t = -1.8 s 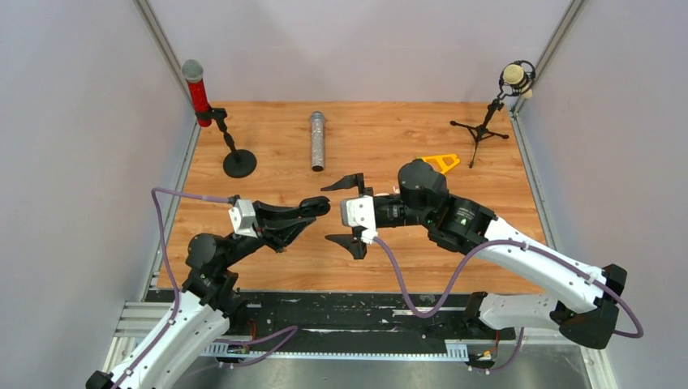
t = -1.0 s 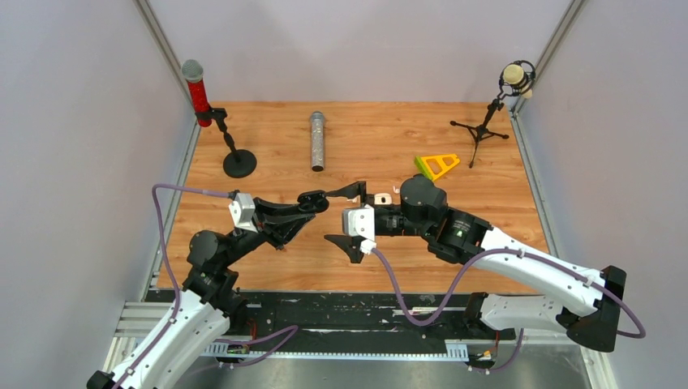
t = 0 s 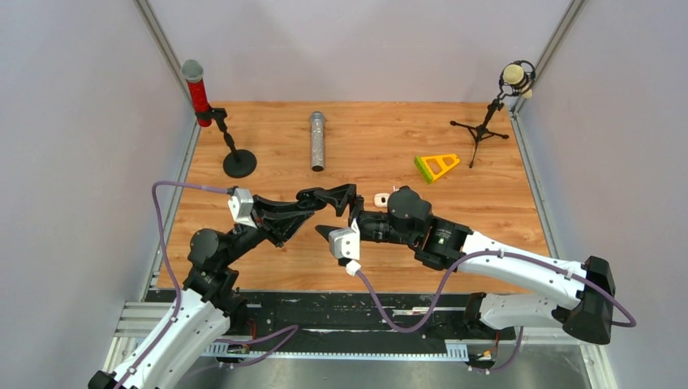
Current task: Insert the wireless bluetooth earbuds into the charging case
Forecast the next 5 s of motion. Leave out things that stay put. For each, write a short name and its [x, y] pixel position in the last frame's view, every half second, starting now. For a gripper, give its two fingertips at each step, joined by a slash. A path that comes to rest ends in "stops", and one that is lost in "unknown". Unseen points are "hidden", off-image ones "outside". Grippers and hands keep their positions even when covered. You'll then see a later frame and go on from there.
robot's right gripper: [315, 228]/[313, 196] [315, 221]/[313, 194] [315, 219]/[313, 196] [314, 213]/[313, 195] [314, 212]/[313, 194] [313, 209]/[312, 196] [312, 210]/[311, 196] [312, 211]/[311, 195] [311, 209]/[310, 195] [312, 211]/[310, 194] [310, 224]/[309, 186]

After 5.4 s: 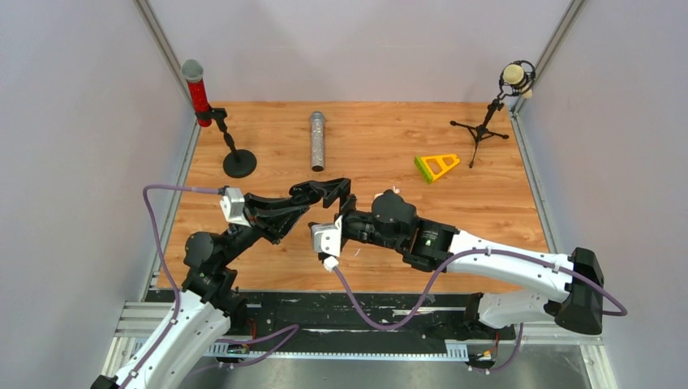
robot's right gripper: [309, 223]/[310, 185] [312, 219]/[317, 178] [320, 211]/[326, 170] [317, 227]/[316, 191] [320, 231]/[318, 196] [322, 236]/[320, 199] [329, 234]/[329, 196] [327, 222]/[328, 199] [325, 202]/[328, 186] [326, 210]/[326, 198] [323, 212]/[322, 199]

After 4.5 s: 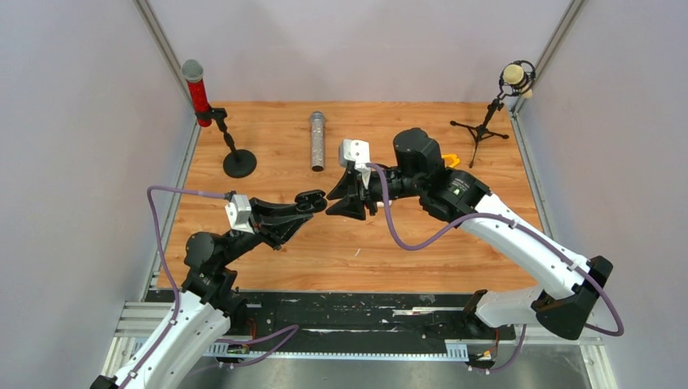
robot's right gripper: [326, 211]/[326, 199] [322, 211]/[322, 199] [320, 209]/[319, 197] [316, 206]/[316, 195] [316, 204]/[315, 199] [317, 200]/[317, 198] [321, 201]/[320, 199] [317, 200]/[317, 198] stops

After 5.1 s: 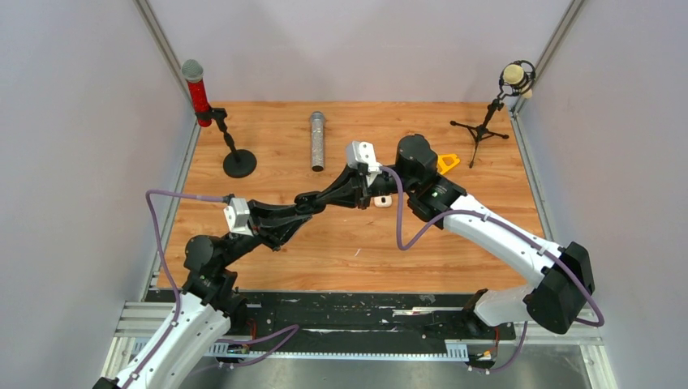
robot's right gripper: [316, 200]/[316, 198] [315, 202]/[315, 200] [315, 203]/[315, 201] [315, 204]/[315, 202] [316, 199]/[316, 197] [317, 189]/[317, 187] [377, 187]/[378, 186] [378, 230]/[379, 231] [371, 231]/[377, 237] [365, 211]/[375, 210] [363, 211]/[365, 208]

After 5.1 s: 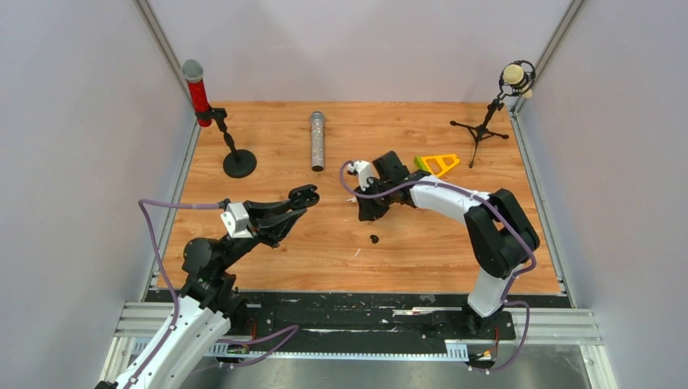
robot's right gripper: [360, 218]/[362, 216] [366, 234]/[367, 234] [376, 235]/[378, 234] [378, 249]/[380, 248] [366, 256]/[373, 242] [368, 258]/[372, 248] [366, 254]/[371, 245] [366, 257]/[370, 249] [367, 258]/[371, 252] [368, 256]/[373, 250] [366, 250]/[371, 243]

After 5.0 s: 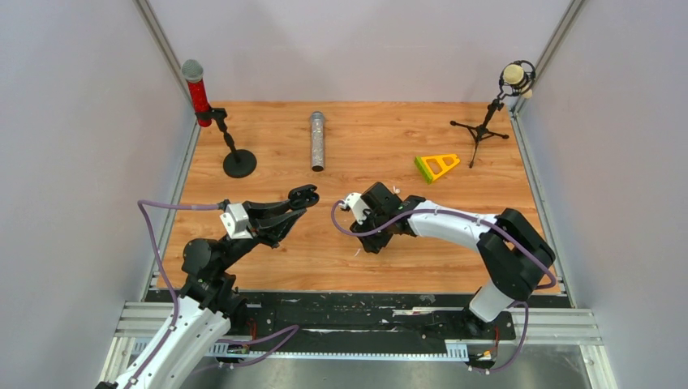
black charging case: [303, 197] [303, 197] [303, 197] [303, 197] [303, 197] [303, 197] [303, 197] [304, 196] [306, 198] [311, 204] [314, 206]
robot's right gripper: [366, 250]/[371, 243] [366, 251]/[371, 244] [365, 252]/[370, 245] [362, 253]/[367, 246] [363, 254]/[368, 247] [363, 250]/[368, 244] [368, 243]/[371, 240] [371, 241]/[372, 240] [351, 208]/[351, 206] [332, 196]/[332, 194] [325, 203]/[324, 200]

